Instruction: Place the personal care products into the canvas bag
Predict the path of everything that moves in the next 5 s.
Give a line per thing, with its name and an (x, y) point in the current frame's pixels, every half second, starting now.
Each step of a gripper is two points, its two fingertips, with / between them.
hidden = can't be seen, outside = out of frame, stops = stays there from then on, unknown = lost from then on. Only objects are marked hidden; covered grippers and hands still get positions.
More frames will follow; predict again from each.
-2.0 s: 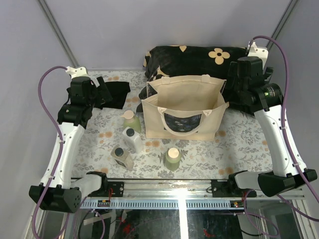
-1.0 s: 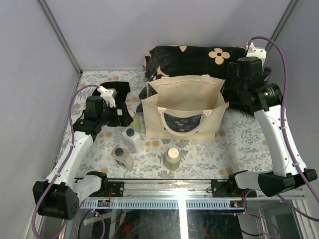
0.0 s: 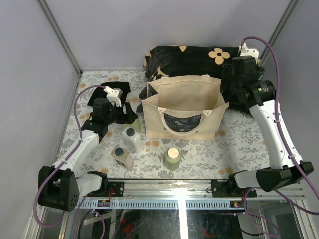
light green bottle: (132, 122) (131, 122) (123, 125) (116, 94) (116, 84) (128, 86) (143, 83) (161, 85) (173, 89) (167, 103) hidden
robot's left gripper: (129, 115)/(138, 116) (129, 114)/(136, 115) (124, 110)/(131, 110) (115, 74)/(124, 75) (116, 61)/(124, 62) (128, 60)/(135, 62) (144, 57)/(150, 59) (165, 59)/(171, 62) (178, 65)/(184, 68) (172, 88)/(178, 90) (160, 101)/(166, 103)
robot's right gripper: (228, 84)/(250, 86) (228, 84)/(250, 86) (226, 85)/(248, 87) (220, 87)/(241, 89) (220, 99)/(222, 99) (221, 100)/(221, 100) (220, 101)/(220, 101) (217, 100)/(217, 100) (212, 95)/(212, 95) (215, 96)/(215, 96) (215, 96)/(216, 96)

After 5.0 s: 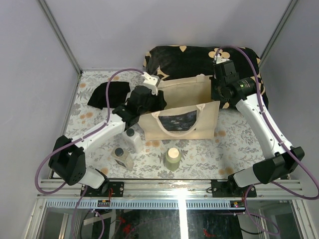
light green bottle: hidden hidden (172, 126) hidden (172, 128) (174, 129) (177, 125) (178, 124) (178, 123) hidden hidden
beige canvas bag: (180, 108) (180, 108) (179, 109) (179, 108) (179, 113) (180, 120) (180, 117) (180, 113) (180, 109) stops
robot's left gripper: (159, 101)/(166, 103) (157, 99)/(170, 103) (145, 66)/(162, 71) (124, 104)/(142, 104) (118, 105)/(136, 102) (136, 83)/(155, 83) (133, 87)/(152, 89) (134, 99)/(152, 101) (143, 98)/(160, 101) (151, 102)/(151, 102) (150, 100)/(150, 100)
robot's right gripper: (215, 96)/(216, 96) (213, 98)/(222, 97) (213, 99)/(222, 99) (214, 97)/(217, 97) (212, 86)/(233, 83) (218, 92)/(239, 90) (217, 95)/(239, 93) (214, 112)/(227, 111) (217, 104)/(219, 104) (216, 101)/(221, 100) (214, 117)/(231, 114)

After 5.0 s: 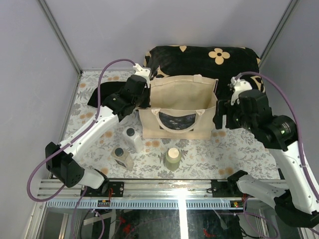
olive bottle with cream cap: (172, 159) (172, 159) (172, 159) (172, 159) (172, 159) (172, 155) (170, 130) (174, 113) (176, 102) (177, 98) (173, 101)
robot's right gripper: (213, 119)/(230, 116) (193, 136)/(208, 128) (175, 155)/(189, 143) (168, 162)/(180, 149) (168, 163)/(177, 152) (170, 162)/(179, 151) (164, 126)/(178, 115) (168, 109)/(184, 100) (170, 89)/(187, 80) (174, 88)/(190, 81) (166, 101)/(179, 95)

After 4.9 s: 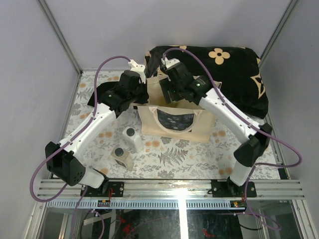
robot's left gripper: (149, 96)/(149, 96) (149, 96)/(149, 96) (150, 96)/(150, 96) (150, 96)/(150, 96) (153, 93)/(153, 93) (153, 90)/(153, 90) (150, 89)/(150, 89) (149, 87)/(149, 87) stops
robot's right gripper: (168, 97)/(181, 92) (164, 108)/(176, 103) (162, 110)/(177, 104) (162, 100)/(179, 93) (182, 107)/(201, 99) (168, 136)/(182, 122) (160, 126)/(175, 110) (159, 144)/(169, 127) (147, 154)/(154, 137) (138, 154)/(144, 137) (134, 149)/(141, 133)

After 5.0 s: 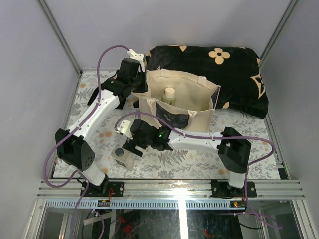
white bottle with dark cap: (133, 139) (133, 139) hidden hidden (162, 109) hidden hidden hidden hidden hidden hidden
robot's right gripper: (134, 149)/(141, 132) (129, 146)/(136, 131) (135, 144)/(139, 135) (155, 134)/(161, 126) (159, 100)/(170, 93) (176, 74)/(186, 69) (177, 99)/(186, 95) (173, 107)/(181, 103) (169, 107)/(184, 101) (171, 94)/(189, 86) (154, 125)/(168, 109)

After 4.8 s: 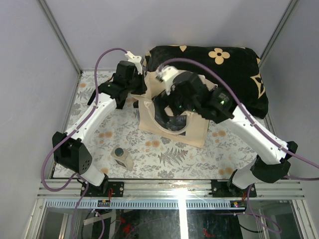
clear beige bottle with dark cap: (123, 158) (123, 158) (123, 158) (123, 158) (123, 158) (123, 158) hidden (162, 121) hidden hidden hidden
robot's right gripper: (159, 112)/(175, 99) (153, 150)/(163, 133) (136, 158)/(144, 140) (129, 167)/(136, 150) (118, 166)/(126, 149) (119, 162)/(123, 153) (134, 160)/(139, 152) (145, 137)/(153, 129) (170, 105)/(181, 100) (187, 90)/(200, 86) (184, 92)/(196, 88)

